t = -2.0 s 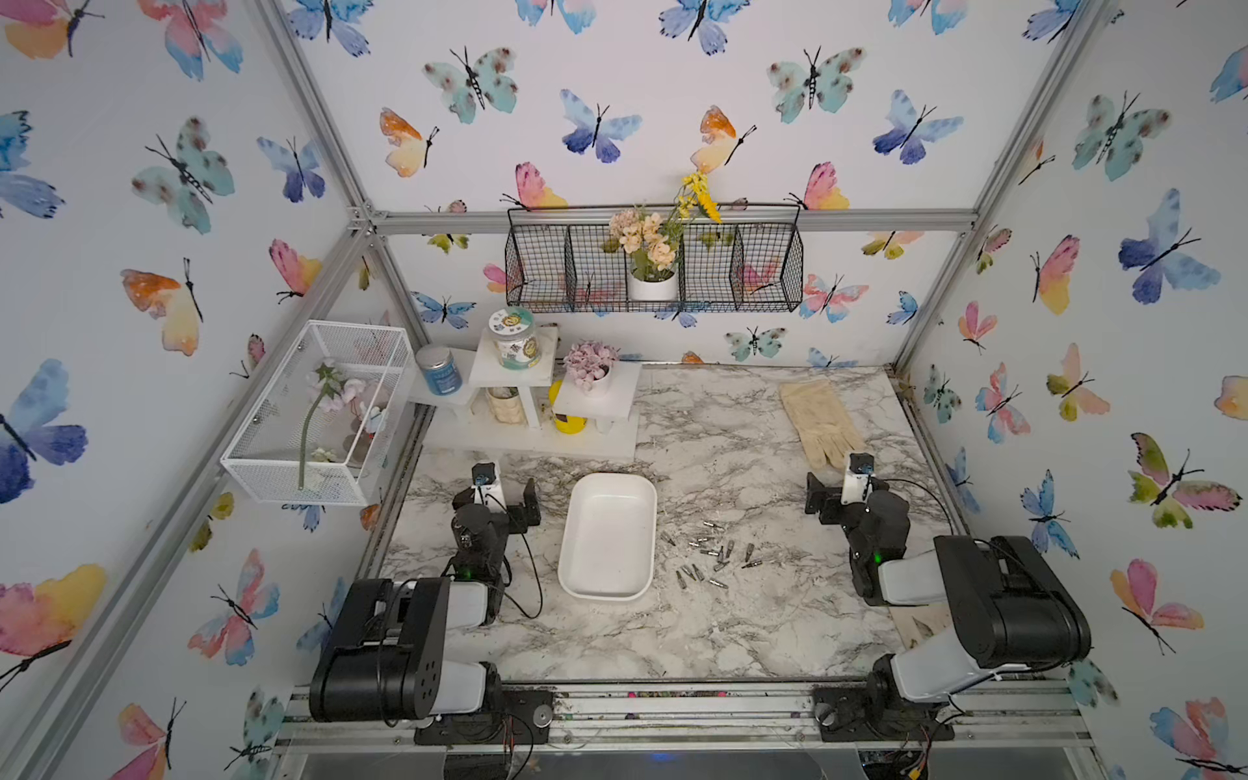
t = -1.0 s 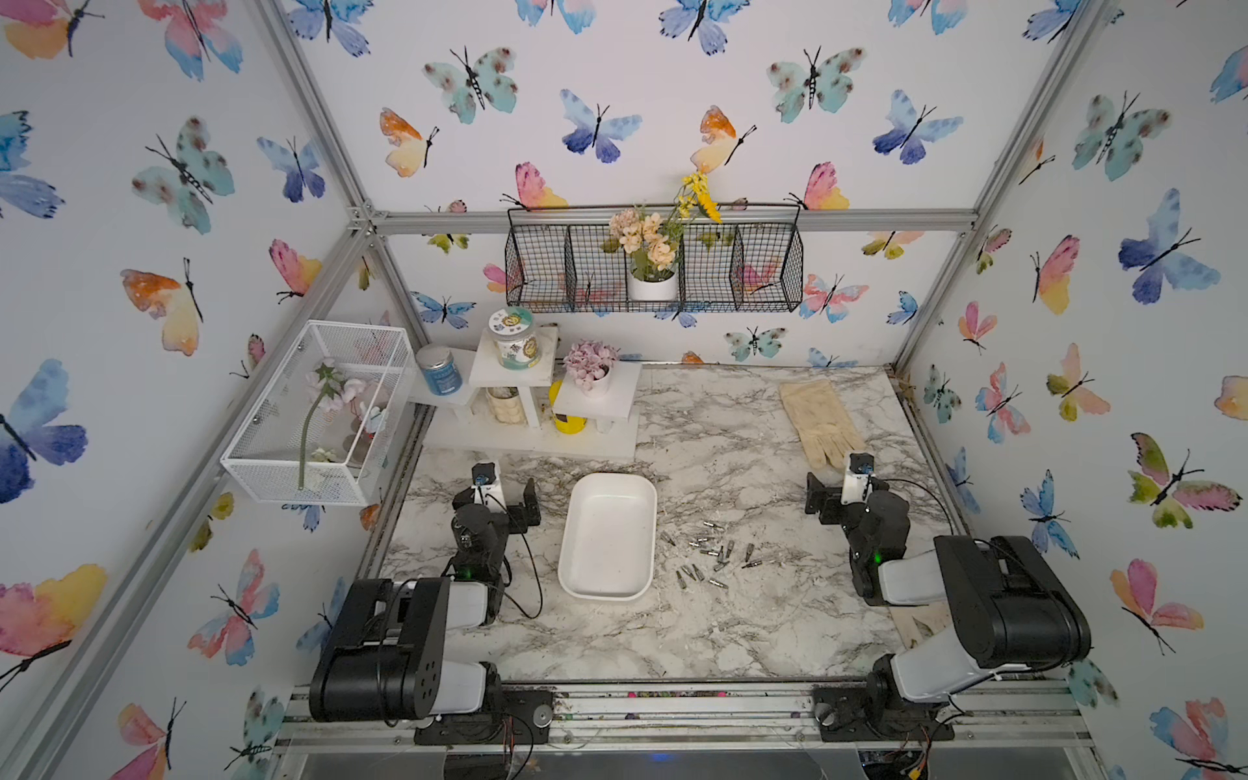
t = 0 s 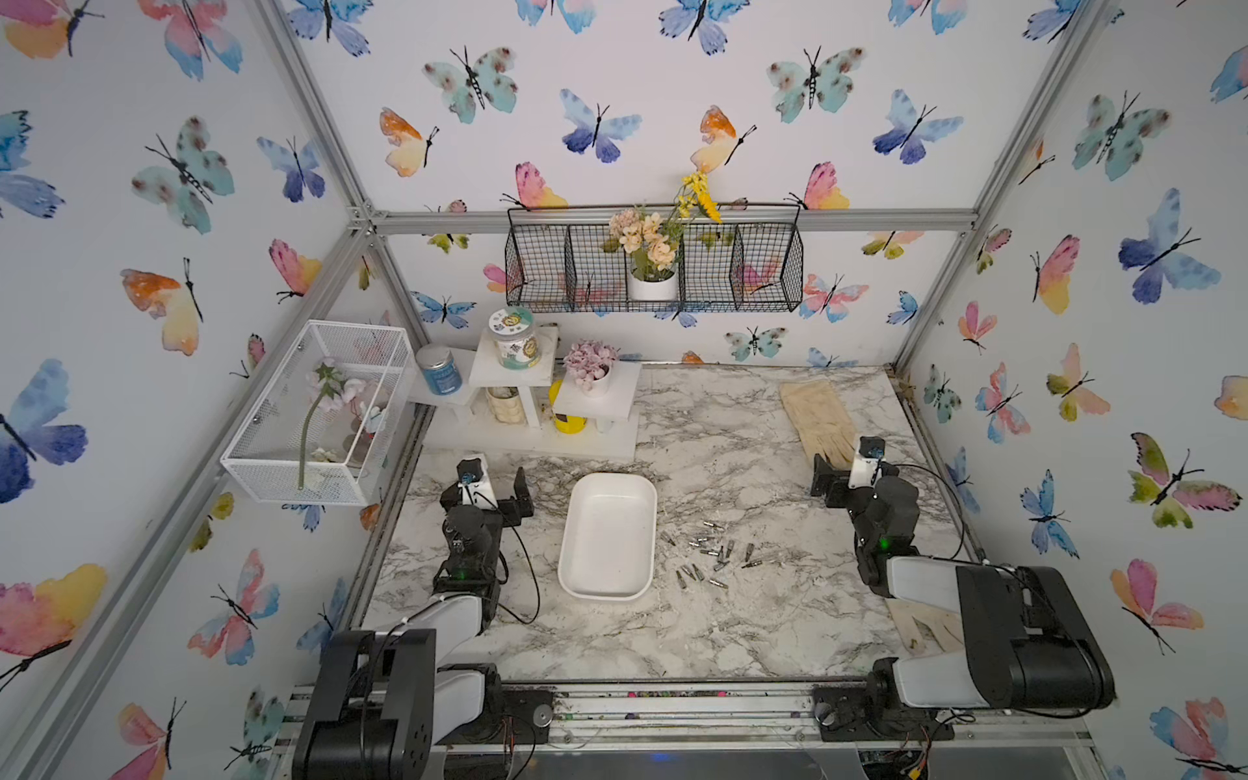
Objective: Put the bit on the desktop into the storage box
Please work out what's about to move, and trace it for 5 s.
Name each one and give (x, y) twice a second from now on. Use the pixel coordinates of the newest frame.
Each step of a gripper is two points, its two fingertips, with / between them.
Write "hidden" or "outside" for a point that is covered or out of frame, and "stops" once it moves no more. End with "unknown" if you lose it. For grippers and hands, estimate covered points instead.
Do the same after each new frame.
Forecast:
left gripper: (472, 468)/(521, 466) (429, 445)/(486, 439) (460, 472)/(501, 458) (558, 484)/(579, 489) (577, 499)/(595, 511) (558, 509)/(577, 519) (567, 519)/(589, 532) (558, 517)/(581, 528) stops
right gripper: (817, 452)/(862, 456) (842, 427)/(897, 435) (831, 419)/(858, 437) (786, 448)/(807, 478) (698, 511)/(725, 532) (683, 540)/(706, 560) (675, 544)/(696, 562) (665, 538)/(684, 554) (662, 537)/(680, 552) stops

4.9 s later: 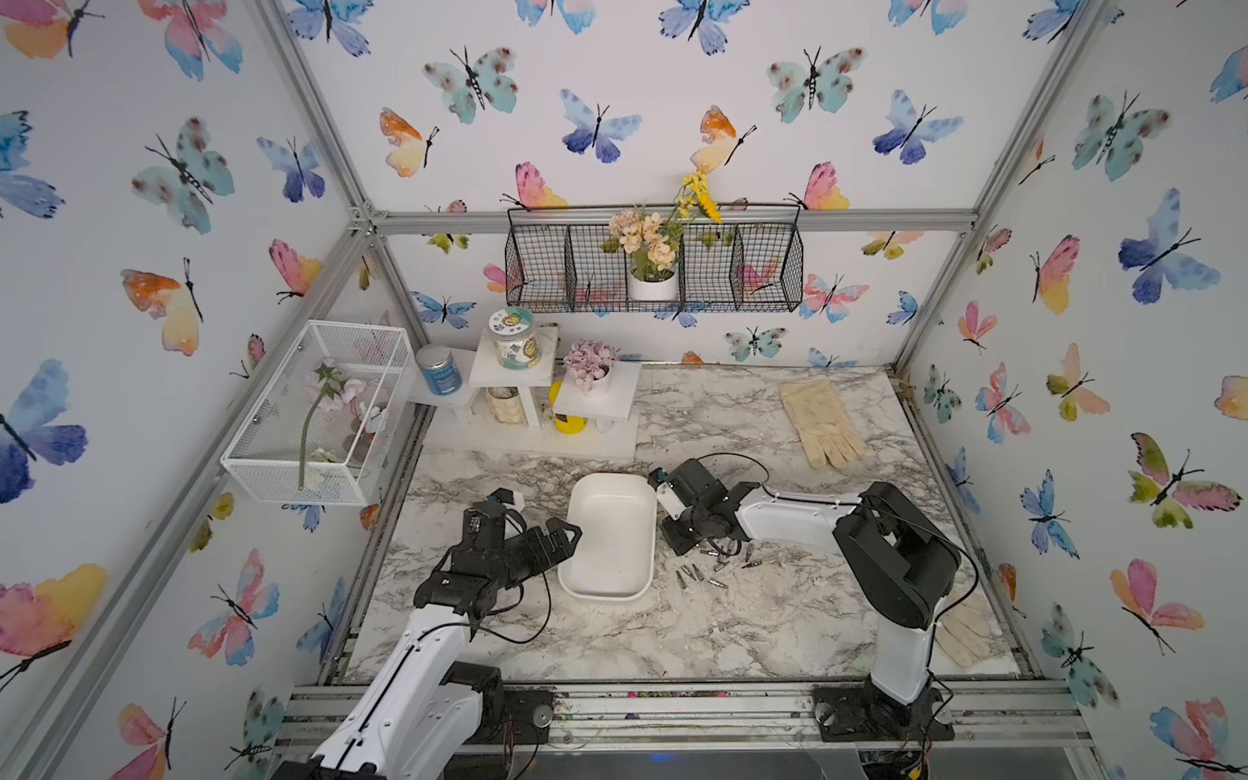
small metal bit: hidden hidden hidden hidden hidden hidden (595, 540) (592, 554) (595, 565) stops
right gripper: (665, 538)/(673, 546) (665, 538)/(673, 546) (670, 523)/(678, 531) (638, 510)/(646, 517) (611, 522)/(619, 529) (599, 524)/(609, 533) (597, 515)/(614, 530) (654, 529)/(671, 550) (683, 555)/(700, 576) (685, 579)/(701, 596) (679, 581)/(694, 599)

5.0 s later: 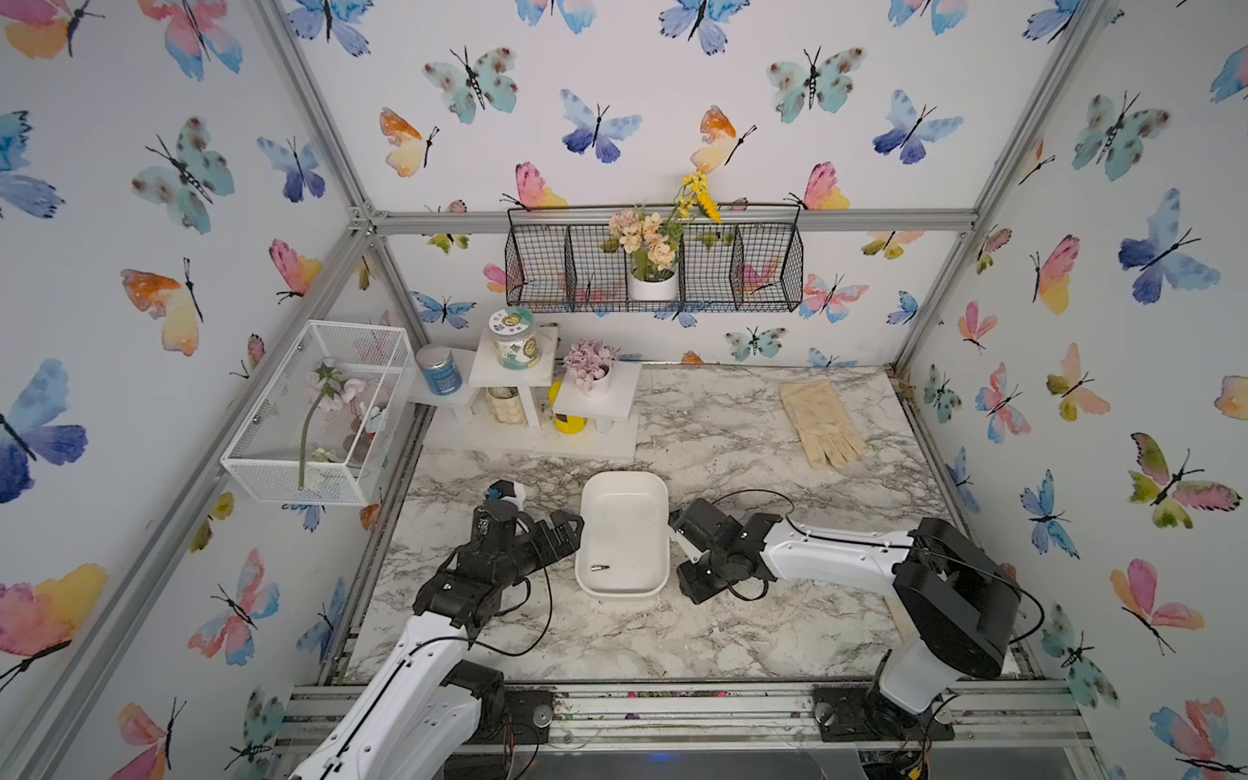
small metal bit: (681, 577) hidden hidden hidden hidden hidden hidden hidden (622, 534) stops
right gripper: (679, 581)/(694, 599) (673, 577)/(686, 593) (675, 579)/(684, 589) (677, 579)/(684, 589) (656, 559)/(664, 569) (635, 540)/(643, 549) (618, 528)/(628, 540) (629, 506)/(642, 523) (640, 484)/(655, 505) (648, 484)/(665, 504) (652, 484)/(663, 496)

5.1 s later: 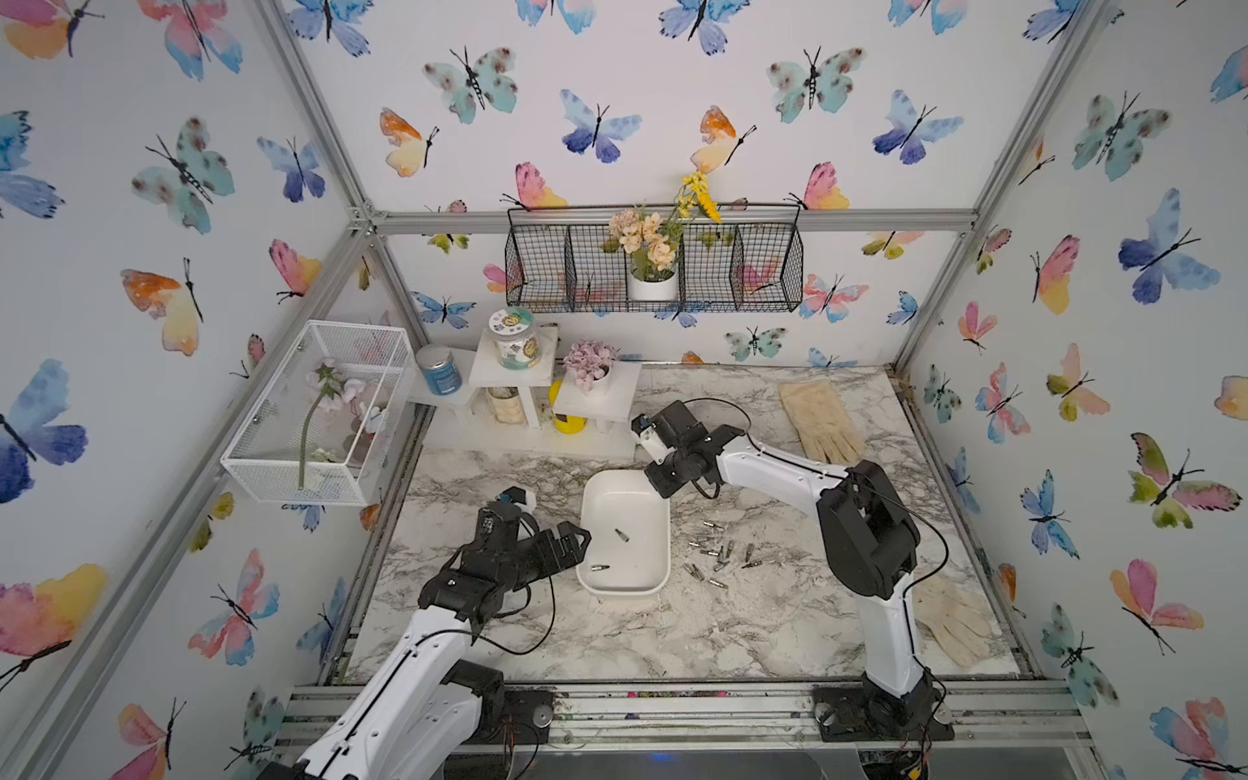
white storage box: (624, 532) (638, 518) (652, 504) (673, 487) stops
small metal bit: (601, 565) (608, 551) (615, 537) (634, 505) (645, 497) (645, 499) (630, 507) stops
small metal bit: (622, 534) (625, 521) (627, 508) (648, 489) stops
left gripper: (567, 521)/(591, 534) (567, 521)/(591, 534) (567, 521)/(591, 534) (567, 521)/(591, 534) (595, 536)/(616, 554) (608, 532)/(632, 548) (618, 532)/(642, 548) (628, 532)/(650, 550) stops
right gripper: (653, 484)/(663, 493) (676, 479)/(684, 489) (699, 475)/(705, 484) (724, 470)/(728, 480) (727, 458)/(731, 476) (755, 468)/(757, 493) (753, 528)/(757, 550) (746, 537)/(750, 555) (745, 540)/(749, 557) (746, 545)/(749, 556) (743, 538)/(747, 547)

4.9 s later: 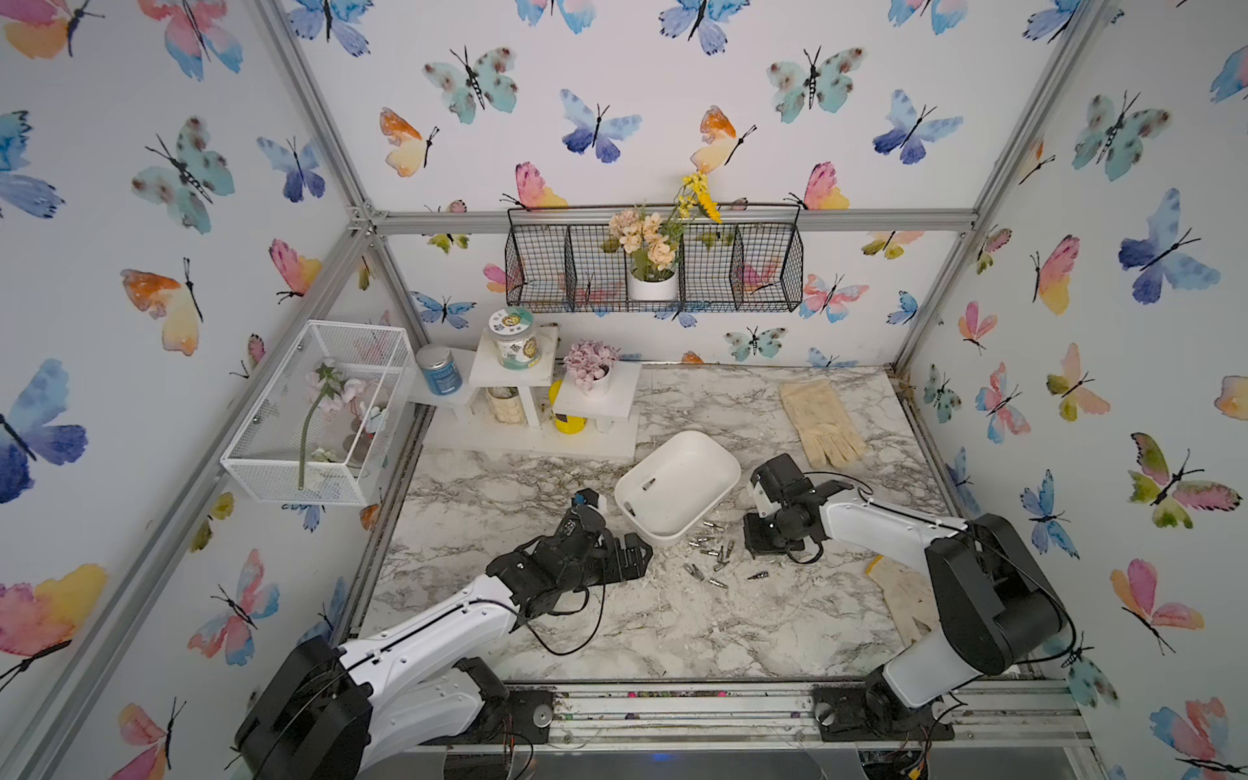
left gripper: (632, 532)/(653, 550) (636, 538)/(655, 555) (639, 541)/(655, 559) (653, 543)/(666, 562) (675, 546)/(683, 569) (700, 551)/(700, 579) (702, 560)/(702, 581) (700, 564)/(700, 583) (700, 566)/(700, 583) (699, 568)/(699, 584) (688, 580)/(690, 592)
right gripper: (747, 544)/(751, 554) (720, 495)/(724, 505) (691, 477)/(696, 487) (681, 471)/(689, 484) (704, 472)/(712, 492) (752, 484)/(757, 513) (765, 484)/(767, 513) stops

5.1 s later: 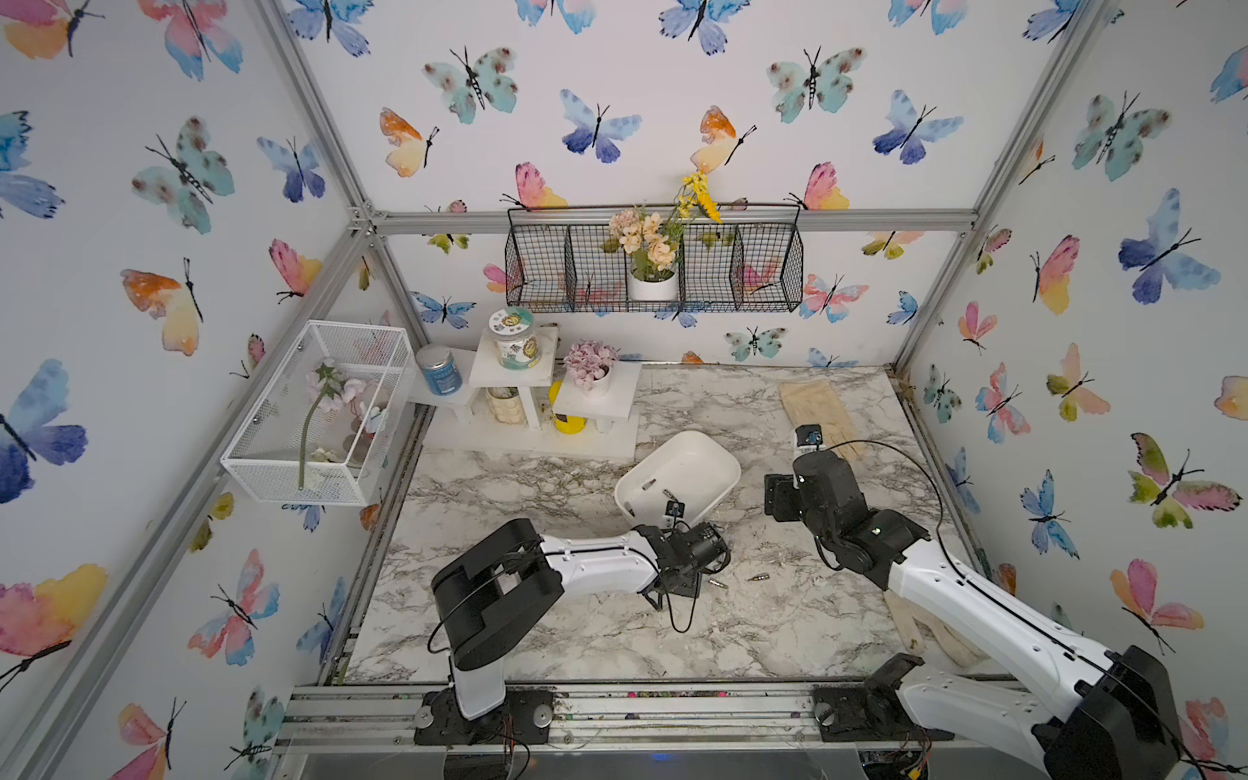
left gripper: (686, 581)/(688, 593) (698, 567)/(698, 587) (681, 556)/(681, 585) (622, 531)/(630, 559) (596, 521)/(608, 547) (594, 521)/(606, 546) (594, 523)/(606, 546) (593, 524)/(606, 546) (595, 523)/(611, 543) (603, 519)/(621, 535) (608, 515)/(630, 532)
right gripper: (766, 486)/(768, 515) (766, 487)/(768, 517) (733, 507)/(749, 538) (694, 570)/(714, 593) (672, 595)/(693, 614) (669, 591)/(688, 609) (672, 586)/(687, 600) (676, 580)/(687, 591) (670, 533)/(680, 543) (662, 495)/(672, 505) (661, 495)/(671, 505)

